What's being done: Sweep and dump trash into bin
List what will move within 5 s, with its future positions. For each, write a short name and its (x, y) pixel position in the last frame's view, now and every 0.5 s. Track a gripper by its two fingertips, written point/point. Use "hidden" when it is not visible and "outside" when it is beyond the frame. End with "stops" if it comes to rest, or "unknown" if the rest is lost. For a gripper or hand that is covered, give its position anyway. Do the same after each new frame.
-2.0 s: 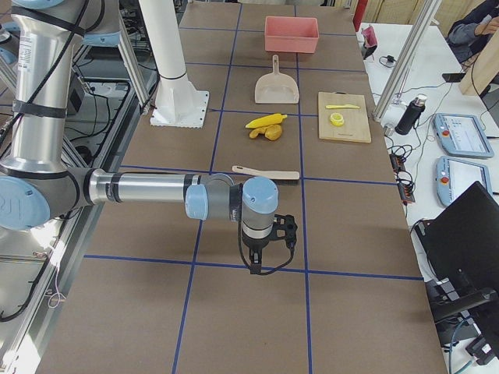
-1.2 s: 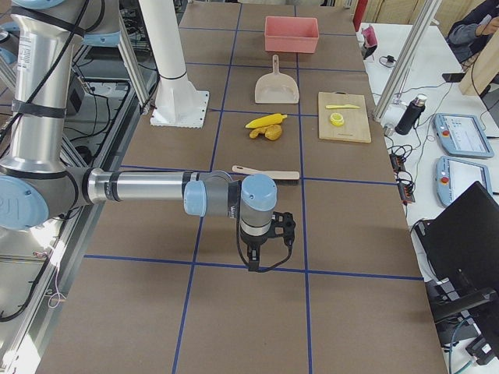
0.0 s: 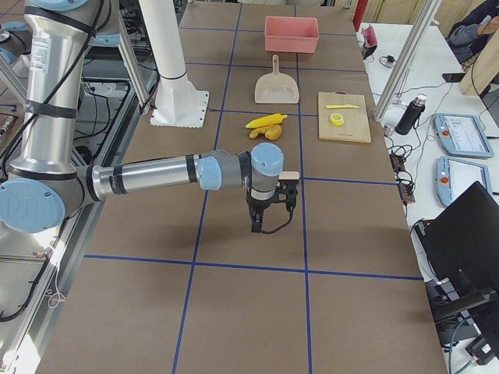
beige hand brush: (267, 175) (267, 175) (267, 175) (267, 175) (267, 175) (267, 176) (271, 176) (274, 177) (278, 177) (277, 166) (275, 153)
robot's left gripper: outside outside outside outside (284, 13)/(274, 19) (282, 30)/(268, 34) (283, 48)/(267, 50) (280, 58)/(264, 59) (283, 66)/(267, 66) stops
robot's right gripper: (256, 205)/(255, 229) (254, 171)/(252, 191) (250, 156)/(249, 173) (246, 161)/(245, 178) (244, 167)/(244, 179) (244, 172)/(243, 176) (249, 172)/(249, 177) (251, 168)/(251, 173) (251, 173)/(251, 179) (260, 158)/(260, 164) (253, 138)/(253, 143)

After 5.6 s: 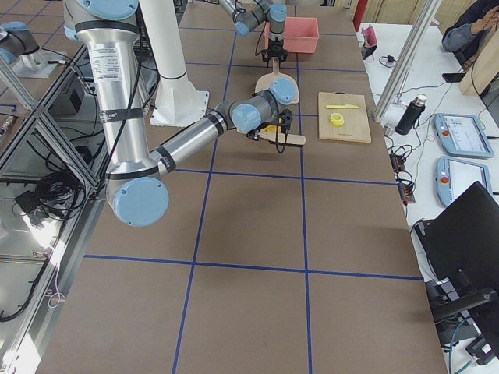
beige hand brush: (273, 138) (268, 137) (263, 136) (258, 136) (257, 135) (257, 134) (256, 133) (254, 128) (253, 124) (252, 119) (252, 113)
beige dustpan: (277, 84) (276, 88) (276, 91) (275, 94) (272, 96) (268, 97) (265, 98) (267, 99) (269, 100) stops
yellow toy corn cob: (266, 121) (266, 121) (266, 121) (266, 121) (266, 121) (266, 121) (266, 121) (266, 117) (265, 113) (265, 109) (262, 103)
orange-brown toy potato: (274, 131) (274, 130) (274, 130) (274, 129) (274, 129) (274, 128) (274, 127) (277, 124) (280, 120) (283, 117) (286, 112)
tan toy ginger root: (260, 131) hidden hidden hidden hidden hidden hidden hidden hidden hidden (263, 119)
robot's left gripper: (279, 67)/(267, 67) (273, 67)/(273, 67) (278, 66)/(278, 66) (272, 75)/(272, 75) (265, 81)/(265, 81) stops
robot's right gripper: (249, 130)/(248, 135) (244, 129)/(243, 135) (240, 130)/(239, 136) (237, 129)/(236, 134) (236, 123)/(235, 129) (236, 122)/(235, 127) (236, 127)/(235, 132) (233, 128)/(233, 133) (233, 123)/(233, 128) (233, 116)/(233, 121) (233, 109)/(233, 114)

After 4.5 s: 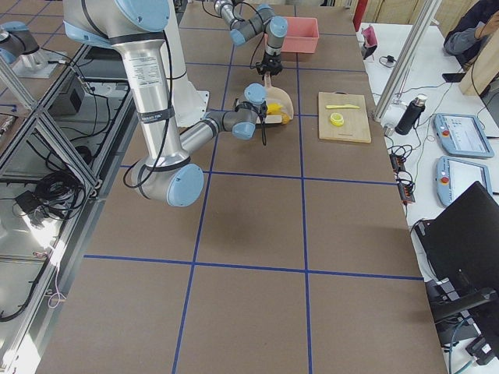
beige hand brush: (252, 119) (252, 113) (249, 115) (246, 118) (243, 121) (229, 122) (227, 120) (227, 117) (229, 114) (233, 111) (237, 108)
robot's right gripper: (233, 116)/(233, 122) (233, 109)/(233, 114) (234, 103)/(234, 108) (237, 102)/(236, 107) (225, 110)/(223, 115) (209, 110)/(207, 115) (203, 112)/(201, 117) (206, 109)/(204, 113) (212, 103)/(210, 107) (218, 98)/(216, 103) (220, 94)/(219, 99)

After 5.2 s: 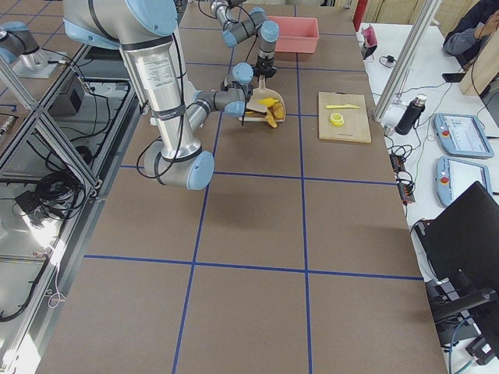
beige hand brush: (239, 108) (241, 108) (244, 108) (254, 112) (258, 116) (256, 120) (256, 126) (258, 126) (258, 119) (255, 113) (255, 113)
robot's right gripper: (221, 93)/(220, 98) (224, 93)/(223, 97) (226, 93)/(224, 98) (234, 98)/(232, 102) (242, 109)/(240, 114) (232, 117)/(231, 122) (234, 125)/(234, 130) (240, 120)/(240, 125) (240, 111)/(240, 116) (237, 105)/(236, 110) (235, 102)/(235, 107)

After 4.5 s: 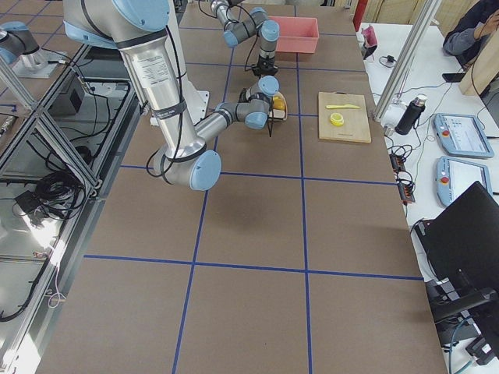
beige hand brush: (255, 113) (255, 113) (256, 112) (256, 112) (257, 112) (259, 112) (260, 112) (261, 114) (268, 122) (283, 131) (294, 142)
beige dustpan: (264, 101) (266, 101) (268, 100) (271, 99) (277, 98) (281, 96) (284, 94) (283, 89) (287, 83) (294, 72) (300, 58)
yellow toy corn cob: (263, 102) (265, 101) (267, 101) (270, 100) (276, 99) (280, 98) (283, 97) (282, 91) (284, 85) (289, 75) (296, 60)
orange-brown toy potato: (278, 104) (280, 105) (282, 105) (285, 105) (291, 103) (296, 101) (299, 98) (297, 92) (301, 85) (308, 70) (314, 52)
tan toy ginger root: hidden hidden hidden (275, 110) (280, 109) (285, 108) (288, 106) (286, 100) (290, 92) (294, 79) (303, 63)
robot's left gripper: (263, 81)/(263, 81) (263, 81)/(263, 81) (265, 80)/(265, 80) (268, 80)/(268, 80) (271, 80)/(271, 80) (275, 79)/(275, 79) (276, 77)/(276, 77) (274, 74)/(274, 74) (276, 71)/(276, 71) (278, 65)/(278, 65) (280, 55)/(280, 55)
robot's right gripper: (237, 105)/(236, 110) (235, 102)/(235, 107) (236, 102)/(235, 107) (238, 104)/(237, 109) (239, 103)/(238, 108) (240, 103)/(239, 109) (241, 102)/(240, 107) (241, 104)/(240, 109) (246, 111)/(244, 116) (259, 121)/(257, 126) (279, 125)/(278, 130)

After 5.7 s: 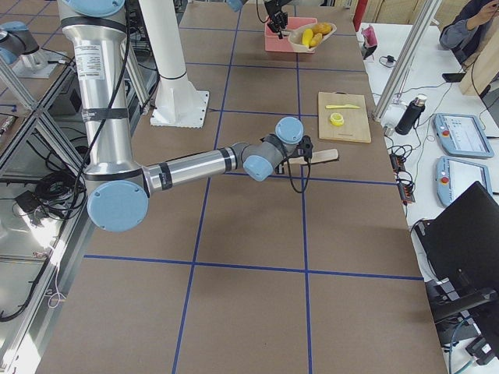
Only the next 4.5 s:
beige hand brush: (305, 159) (296, 169) (289, 177) (286, 179) (283, 183) (280, 187) (277, 191) stops
beige dustpan: (307, 37) (304, 23) (299, 12) (290, 5) (281, 4) (272, 8) (263, 12) (260, 13) stops
yellow toy corn cob: (307, 37) (305, 24) (301, 12) (292, 6) (283, 4) (276, 8) (268, 12) (265, 13) stops
orange-brown toy potato: (322, 28) (317, 14) (314, 5) hidden hidden hidden (267, 8) stops
tan toy ginger root: (316, 40) (316, 25) (313, 14) (305, 7) (296, 5) (287, 11) (278, 16) (275, 18) stops
robot's left gripper: (284, 38)/(284, 38) (283, 25)/(283, 25) (273, 16)/(273, 16) (264, 8)/(264, 8) (254, 4)/(254, 4) (246, 4)/(246, 4) (239, 7)/(239, 7) (234, 9)/(234, 9) stops
robot's right gripper: (275, 160)/(276, 166) (269, 170)/(269, 176) (258, 181)/(259, 187) (254, 179)/(255, 185) (257, 180)/(258, 185) (255, 182)/(255, 187) (252, 184)/(252, 189) (249, 185)/(248, 190) stops

